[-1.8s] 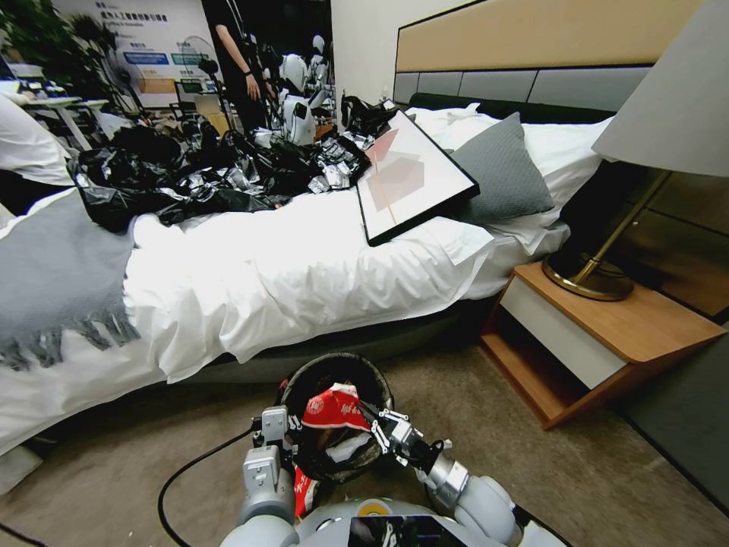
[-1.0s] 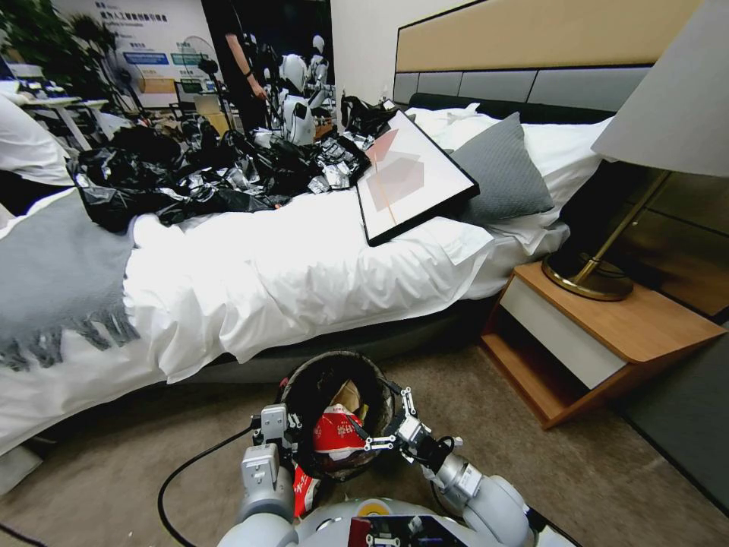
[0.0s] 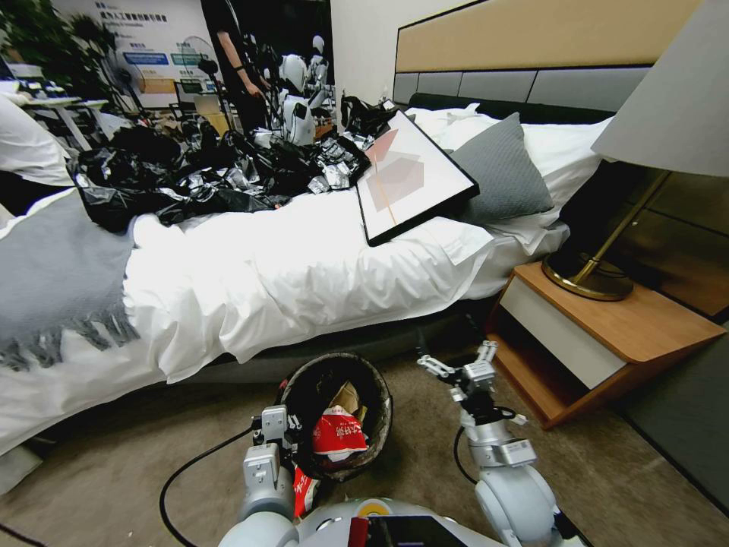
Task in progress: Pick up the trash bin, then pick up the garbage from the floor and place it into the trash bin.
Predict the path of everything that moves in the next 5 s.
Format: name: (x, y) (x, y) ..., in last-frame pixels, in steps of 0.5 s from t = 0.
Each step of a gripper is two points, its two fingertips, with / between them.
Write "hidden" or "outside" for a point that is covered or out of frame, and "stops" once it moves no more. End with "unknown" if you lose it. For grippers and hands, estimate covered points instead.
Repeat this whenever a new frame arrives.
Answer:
crushed red paper cup: (300, 491) (300, 491) (302, 488) (328, 473) (362, 465) (395, 467) (416, 472) (415, 459) (410, 423) (407, 408) (406, 408)

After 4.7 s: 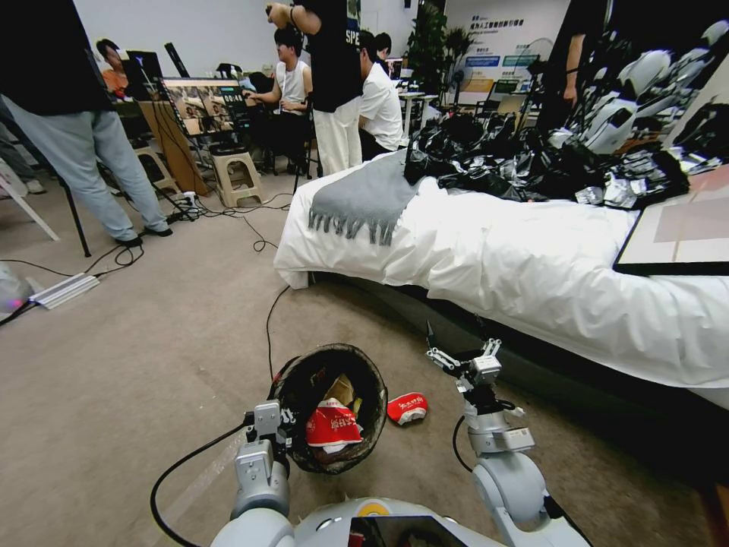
robot's right gripper: (473, 315)/(427, 323) (464, 310)/(419, 319) (433, 338)/(400, 353) (438, 367)/(420, 392) (437, 397)/(425, 426) (434, 405)/(423, 435) (430, 400)/(419, 428) (426, 390)/(414, 416) (421, 391)/(412, 410) (419, 397)/(417, 402) (420, 397)/(420, 397)

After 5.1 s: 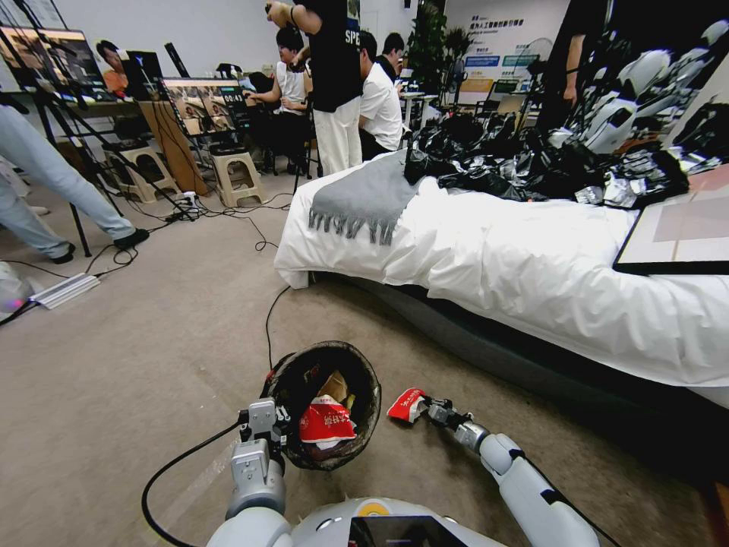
crushed red paper cup: (408, 405) (407, 361) (407, 317) (386, 312) (348, 355) (336, 374) (335, 396) (331, 409) stops
robot's right gripper: (420, 397)/(420, 397) (424, 362)/(424, 362) (434, 304)/(434, 304) (408, 302)/(408, 302) (366, 353)/(366, 353) (359, 369)/(359, 370) (357, 378)/(355, 381) (365, 371)/(345, 396) (373, 361)/(344, 397) (413, 317)/(369, 347) (465, 315)/(416, 330)

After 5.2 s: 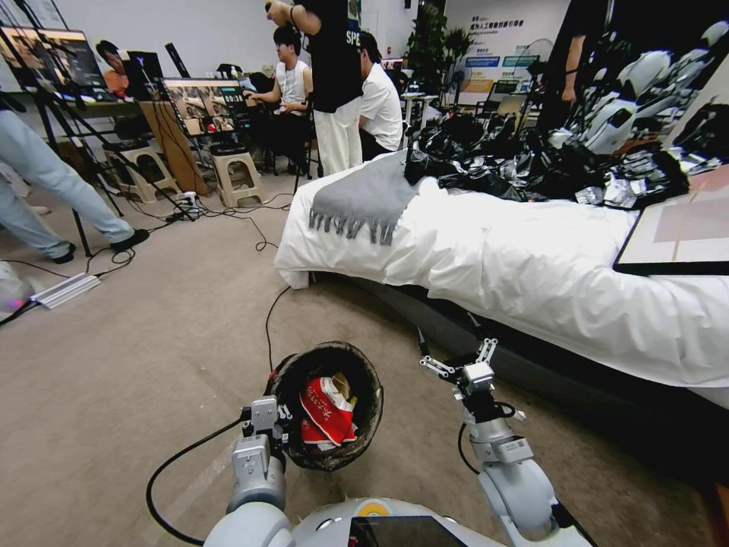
trash bin with black liner: (327, 406) (324, 406) (323, 406) (323, 406) (323, 404) (326, 403) (326, 399) (318, 390) (313, 389) (311, 394) (306, 394)
crushed red paper cup: (327, 425) (325, 425) (324, 425) (324, 425) (325, 422) (329, 422) (331, 420) (325, 411) (321, 409) (319, 410) (313, 399)
crushed red paper cup: (328, 409) (325, 410) (324, 410) (324, 409) (325, 407) (329, 407) (330, 405) (324, 397) (319, 395) (316, 398) (306, 391)
robot's right gripper: (465, 315)/(417, 330) (461, 317)/(415, 331) (461, 314)/(415, 329) (460, 315)/(414, 329) (456, 316)/(411, 332) (456, 316)/(410, 332) (454, 317)/(409, 333) (452, 320)/(407, 337) (451, 321)/(406, 338) (448, 322)/(403, 340) (446, 324)/(401, 342)

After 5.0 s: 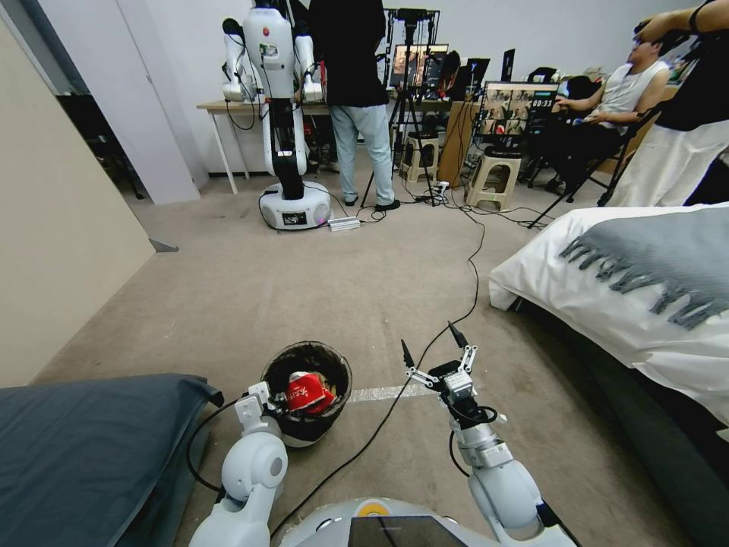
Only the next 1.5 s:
crushed red paper cup: (313, 399) (309, 394) (289, 405) (285, 407)
crushed red paper cup: (306, 391) (294, 386) (279, 402) (277, 405)
robot's left gripper: (266, 398)/(280, 392) (258, 390)/(290, 376) (247, 376)/(287, 362) (237, 358)/(286, 353)

